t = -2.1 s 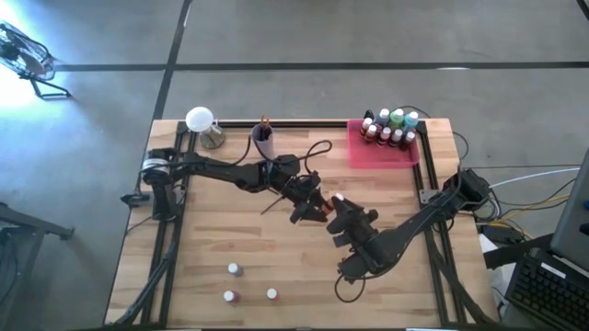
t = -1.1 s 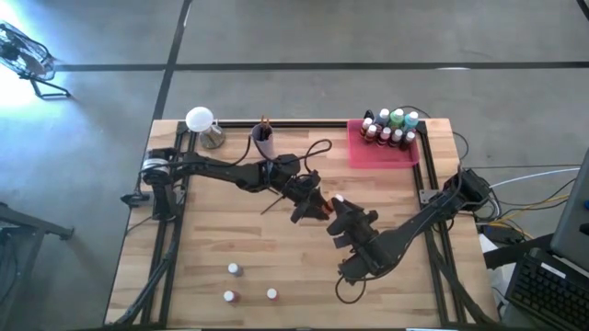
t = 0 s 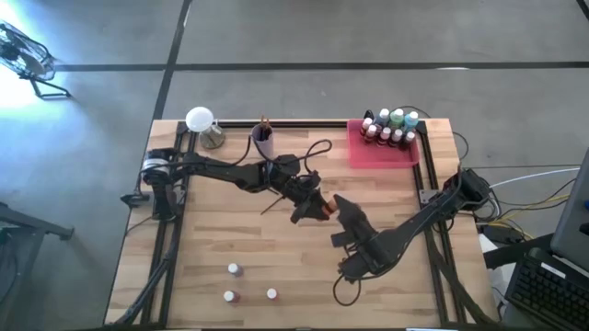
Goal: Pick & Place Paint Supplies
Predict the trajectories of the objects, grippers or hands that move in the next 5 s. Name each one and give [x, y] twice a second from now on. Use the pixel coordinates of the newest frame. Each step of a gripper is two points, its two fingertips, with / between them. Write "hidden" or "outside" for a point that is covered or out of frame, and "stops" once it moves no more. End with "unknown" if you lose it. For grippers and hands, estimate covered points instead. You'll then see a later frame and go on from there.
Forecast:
orange paint bottle: [331, 206] [332, 205] [333, 201] [336, 190] [340, 180] [341, 184] stops
robot's left gripper: [332, 212]/[329, 219] [332, 212]/[329, 219] [331, 212]/[329, 220] [336, 191]/[336, 201] [344, 174]/[344, 186] [347, 179]/[347, 191] stops
robot's right gripper: [338, 198]/[336, 194] [346, 190]/[340, 187] [372, 185]/[373, 173] [370, 195]/[374, 183] [368, 194]/[370, 181] [359, 192]/[364, 176] [345, 190]/[351, 175] [342, 185]/[348, 172] stops

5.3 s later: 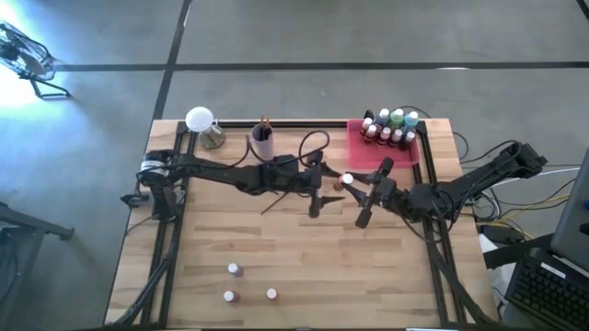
orange paint bottle: [343, 182] [360, 170] [382, 154] [397, 150] [406, 150] [406, 151] [404, 152] [402, 152] [401, 152] hidden hidden
robot's left gripper: [345, 177]/[345, 197] [324, 153]/[330, 178] [308, 147]/[318, 167] [307, 146]/[317, 166] stops
robot's right gripper: [342, 182]/[345, 175] [362, 163]/[368, 159] [378, 146]/[385, 143] [399, 140]/[405, 140] [405, 143]/[411, 144] [407, 142]/[413, 143] [402, 144]/[409, 145] [400, 145]/[407, 146] [398, 144]/[411, 145] [397, 139]/[410, 139] [398, 121]/[410, 120]

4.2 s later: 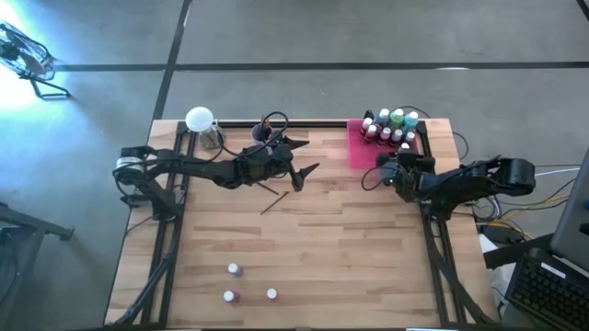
robot's left gripper: [309, 142]/[319, 163] [309, 142]/[319, 163] [308, 143]/[319, 164] [307, 147]/[316, 168] [289, 154]/[300, 172] [279, 160]/[293, 175] [284, 167]/[297, 182] [290, 174]/[303, 189] [292, 178]/[304, 193] [293, 182]/[301, 192] [295, 184]/[300, 190]
robot's right gripper: [398, 144]/[411, 145] [401, 130]/[413, 130] [377, 123]/[386, 120] [337, 184]/[337, 180] [343, 164]/[343, 164] [343, 161]/[343, 161] stops

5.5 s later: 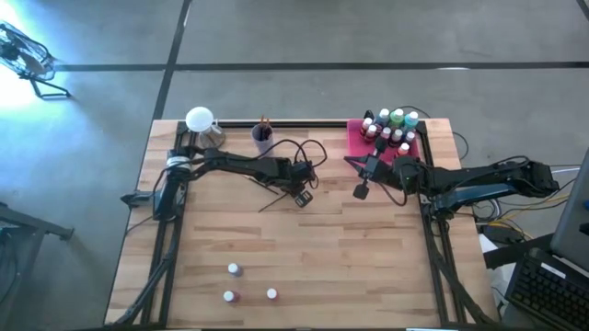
thin black paintbrush: [279, 199] [281, 193] [284, 177] [290, 154] [280, 129] [267, 124] [262, 124] [266, 129] [268, 133] stops
robot's left gripper: [298, 185]/[300, 188] [302, 183]/[302, 183] [308, 158]/[308, 158] [319, 136]/[319, 136] [304, 107]/[304, 107] [267, 98]/[267, 99] [265, 100]/[265, 100] [274, 108]/[274, 108] [275, 118]/[276, 118] [272, 123]/[272, 123] [272, 121]/[275, 124]

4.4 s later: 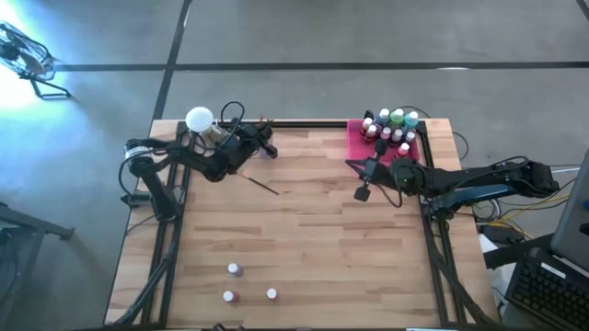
robot's left gripper: [272, 122]/[272, 122] [272, 123]/[274, 124] [269, 107]/[275, 111] [261, 134]/[264, 142] [230, 161]/[232, 168] [225, 202]/[227, 207] [222, 249]/[224, 255] [207, 261]/[211, 268] [214, 263]/[218, 274] [224, 264]/[228, 279] [233, 260]/[236, 276]
robot's right gripper: [345, 161]/[345, 161] [345, 161]/[345, 161] [345, 161]/[345, 161] [345, 161]/[345, 161] [345, 161]/[345, 161] [345, 161]/[345, 161] [344, 158]/[344, 158] [344, 153]/[344, 153] [346, 147]/[346, 147] stops

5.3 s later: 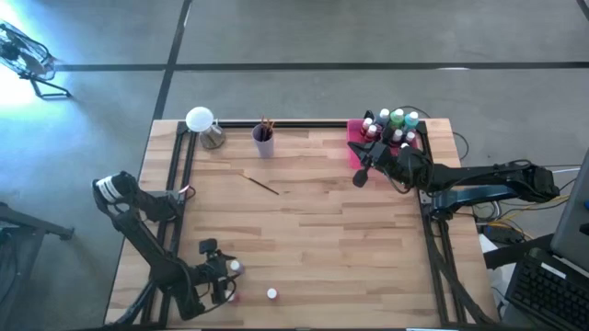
lavender paint bottle: [237, 268] [238, 266] [235, 258] [238, 232] [269, 202] [291, 189] [304, 187] [309, 186] stops
robot's left gripper: [236, 260]/[239, 276] [240, 260]/[243, 272] [238, 256]/[239, 264] [241, 227]/[243, 235] [275, 198]/[277, 206] [299, 182]/[302, 189] [313, 182]/[314, 190] stops
robot's right gripper: [348, 143]/[348, 143] [348, 144]/[348, 144] [347, 145]/[347, 145] [346, 147]/[346, 147] [339, 167]/[339, 167] [336, 170]/[337, 166] [327, 182]/[327, 171] [310, 193]/[309, 179] [304, 192]/[303, 178] [305, 188]/[304, 179] [305, 186]/[305, 179]

